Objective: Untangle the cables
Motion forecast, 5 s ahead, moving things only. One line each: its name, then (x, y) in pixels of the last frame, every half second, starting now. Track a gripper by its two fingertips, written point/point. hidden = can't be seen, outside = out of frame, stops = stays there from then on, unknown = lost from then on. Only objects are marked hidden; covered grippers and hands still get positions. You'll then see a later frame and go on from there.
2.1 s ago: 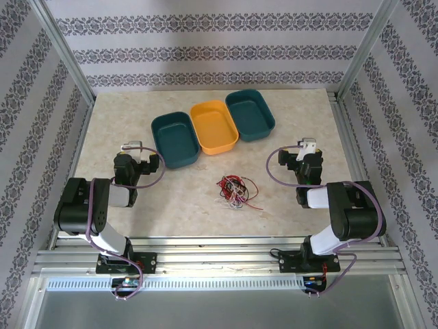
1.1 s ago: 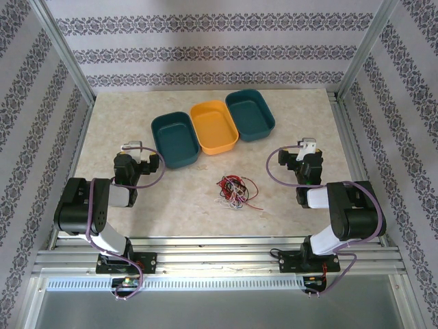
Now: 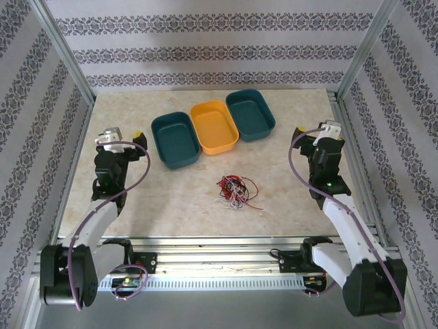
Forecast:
white cable: (234, 191) (234, 191) (234, 191) (234, 191) (234, 191) (233, 188) (234, 178) (235, 166) (239, 153) (244, 142) (245, 143)
white cable: (233, 194) (233, 194) (233, 194) (233, 194) (233, 194) (232, 193) (231, 187) (230, 183) (231, 180) (233, 174) (234, 175)
white cable: (229, 199) (229, 199) (229, 199) (229, 199) (229, 199) (228, 197) (227, 192) (227, 189) (227, 188) stops
black cables: (234, 191) (234, 191) (234, 191) (234, 191) (234, 191) (234, 189) (232, 185) stops
robot's left gripper: (112, 136)/(138, 132) (170, 153)/(191, 158) (200, 165)/(214, 173) (207, 173)/(219, 181) (217, 182)/(226, 189) (222, 180)/(222, 180) (219, 178)/(219, 178) (218, 177)/(218, 177) (217, 177)/(217, 177) (216, 178)/(216, 178) (208, 157)/(222, 165)
robot's right gripper: (302, 129)/(329, 136) (265, 166)/(281, 168) (236, 185)/(246, 186) (233, 193)/(240, 194) (237, 194)/(237, 194) (236, 179)/(236, 179) (243, 159)/(243, 159) (241, 147)/(241, 147) (250, 135)/(250, 135) (258, 127)/(258, 127) (257, 129)/(257, 129)

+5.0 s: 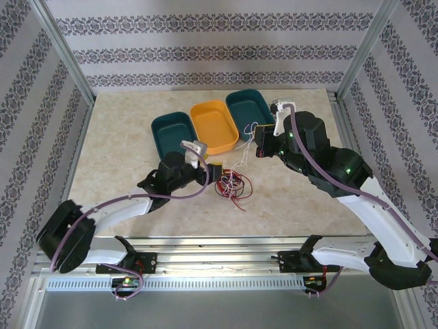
white cable: (245, 143) (244, 142) (242, 140) (247, 139) (252, 140) (260, 142) (290, 139) (290, 126) (275, 103) (267, 95) (249, 99)
white cable: (234, 175) (233, 176) (233, 177) (231, 178) (228, 179) (225, 181) stops
robot's left gripper: (208, 156)/(222, 164) (227, 148)/(234, 160) (240, 151)/(243, 161) (238, 154)/(238, 154) (224, 163)/(224, 163) (219, 166)/(219, 166) (217, 168)/(217, 168) (215, 168)/(215, 168) (215, 168)/(215, 168) (217, 169)/(217, 169) (218, 169)/(218, 169)
robot's right gripper: (257, 129)/(257, 129) (255, 129)/(255, 129) (251, 129)/(251, 129) (256, 127)/(256, 127) (279, 132)/(279, 132) (291, 132)/(291, 132) (324, 124)/(324, 124) (317, 104)/(317, 104) (286, 70)/(286, 70) (258, 62)/(258, 62) (258, 67)/(258, 67)

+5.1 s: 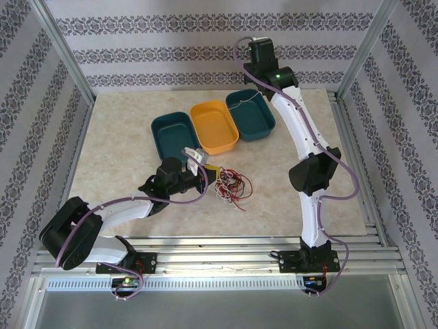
white cable: (247, 100) (248, 103) (257, 109) (255, 113) (253, 117) stops
white cable: (224, 184) (224, 184) (224, 184) (224, 184) (224, 184) (224, 184) (223, 181) (223, 178) (223, 176) (224, 175) (226, 170)
robot's left gripper: (218, 169)/(218, 169) (219, 169)/(219, 169) (218, 170)/(218, 170) (218, 171)/(218, 171) (219, 172)/(219, 172) (219, 172)/(219, 172) (219, 171)/(219, 171) (218, 159)/(218, 159) (222, 151)/(222, 151) stops
robot's right gripper: (258, 68)/(258, 68) (265, 76)/(265, 76) (274, 85)/(274, 85) (263, 88)/(263, 88) (249, 101)/(249, 101) (255, 113)/(259, 113) (252, 115)/(262, 116) (248, 138)/(258, 139) (232, 158)/(242, 156) (223, 168)/(232, 165) (225, 160)/(227, 159)

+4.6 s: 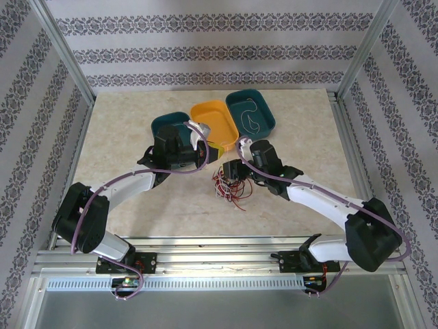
white cable: (224, 175) (227, 169) (230, 161) (240, 143) (249, 124) (255, 106) (254, 105) (254, 116) (258, 123) stops
robot's left gripper: (223, 150)/(223, 150) (222, 148)/(224, 150) (208, 151)/(216, 158) (213, 172)/(221, 179) (215, 172)/(222, 178) (212, 172)/(220, 178) (208, 167)/(218, 175) (203, 166)/(217, 176) (201, 166)/(216, 176) (197, 165)/(214, 173) (184, 162)/(204, 166)
robot's right gripper: (224, 166)/(232, 164) (226, 159)/(226, 159) (238, 148)/(238, 148) (240, 136)/(240, 136) (250, 120)/(250, 120) (267, 97)/(267, 97) (264, 93)/(264, 93) (260, 108)/(260, 108) (261, 115)/(264, 115) (260, 116)/(268, 116) (250, 127)/(260, 127)

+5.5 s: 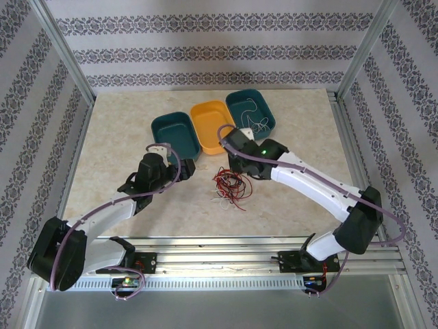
white cable: (222, 195) (222, 195) (222, 195) (222, 195) (222, 195) (220, 195) (217, 189) (216, 179) (213, 169) (213, 155) (217, 145)
robot's left gripper: (171, 164)/(191, 161) (162, 169)/(182, 163) (159, 174)/(178, 166) (160, 175)/(179, 167) (161, 176)/(179, 167) (161, 176)/(179, 168) (162, 176)/(180, 167) (164, 172)/(182, 165) (167, 166)/(185, 162) (172, 167)/(189, 163) (189, 164)/(200, 165)
robot's right gripper: (236, 161)/(248, 159) (214, 188)/(222, 185) (214, 193)/(220, 191) (221, 193)/(228, 190) (220, 193)/(226, 191) (223, 193)/(223, 193) (216, 188)/(216, 188) (215, 174)/(215, 174) (215, 161)/(215, 161) (221, 147)/(221, 147) (224, 139)/(224, 139)

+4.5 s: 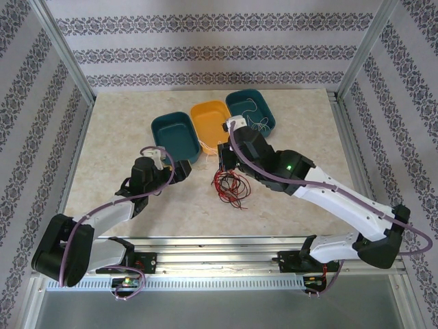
white cable: (214, 154) (217, 144) (224, 132) (234, 103) (241, 83) (242, 86) (243, 88) (246, 90) (249, 101) (248, 111) (247, 117)
robot's left gripper: (172, 167)/(189, 163) (189, 164)/(200, 166) (195, 166)/(207, 168) (195, 165)/(208, 167) (193, 163)/(207, 165) (192, 163)/(206, 166) (189, 165)/(204, 168) stops
robot's right gripper: (221, 146)/(221, 146) (224, 139)/(224, 139) (235, 124)/(235, 124) (244, 98)/(244, 98) (256, 71)/(256, 71) (261, 65)/(261, 65) (253, 59)/(253, 59) (248, 62)/(248, 62) (253, 77)/(253, 77) (252, 96)/(252, 96) (251, 108)/(251, 108)

